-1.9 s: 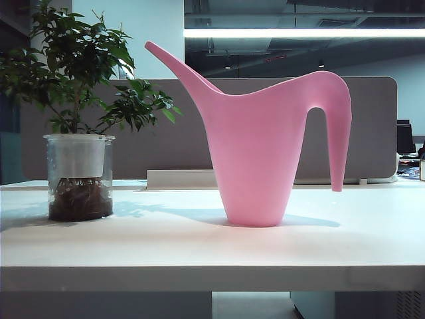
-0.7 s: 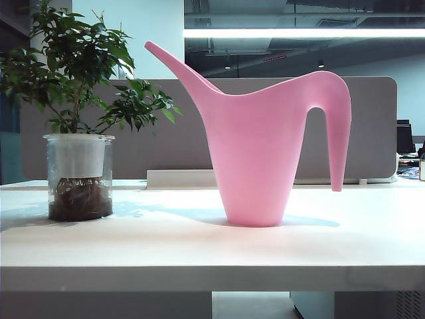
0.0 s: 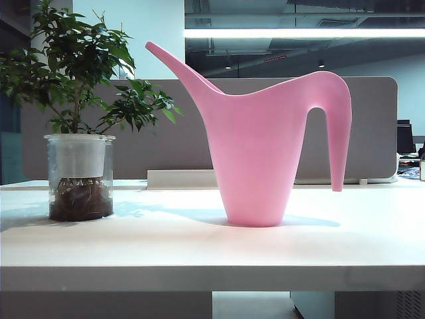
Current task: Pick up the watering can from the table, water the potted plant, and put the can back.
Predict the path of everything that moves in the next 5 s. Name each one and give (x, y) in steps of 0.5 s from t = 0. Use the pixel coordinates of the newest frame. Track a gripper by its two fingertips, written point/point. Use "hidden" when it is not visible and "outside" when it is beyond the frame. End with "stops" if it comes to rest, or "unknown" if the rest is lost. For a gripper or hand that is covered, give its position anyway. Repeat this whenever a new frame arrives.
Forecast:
pink watering can: (258, 136) (258, 136) (258, 136) (258, 136) (258, 136) (258, 136) (258, 136) (258, 136) (258, 136) (287, 97) (274, 35)
robot's right gripper: outside outside outside outside outside (401, 64)/(413, 64) (330, 114)/(363, 114) (318, 118)/(360, 117) (311, 130)/(346, 129) (340, 94)/(355, 91) outside

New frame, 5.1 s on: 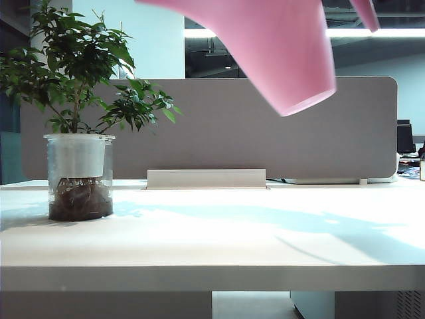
pink watering can: (272, 28) (265, 13) (260, 2) (253, 10) (246, 18) (250, 25) (261, 63) (262, 114) (259, 130) (256, 135) (256, 135)
robot's right gripper: outside outside outside outside outside outside (318, 36)/(331, 33) (315, 105)/(327, 104) (319, 128)/(332, 128) (317, 152)/(351, 151) (382, 133)/(384, 133)

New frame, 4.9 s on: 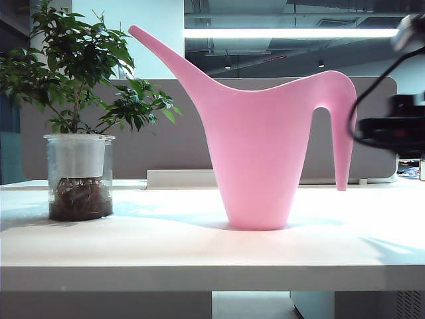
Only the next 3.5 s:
robot's right gripper: (367, 137)/(378, 137) (379, 129)/(379, 129) outside outside outside stops

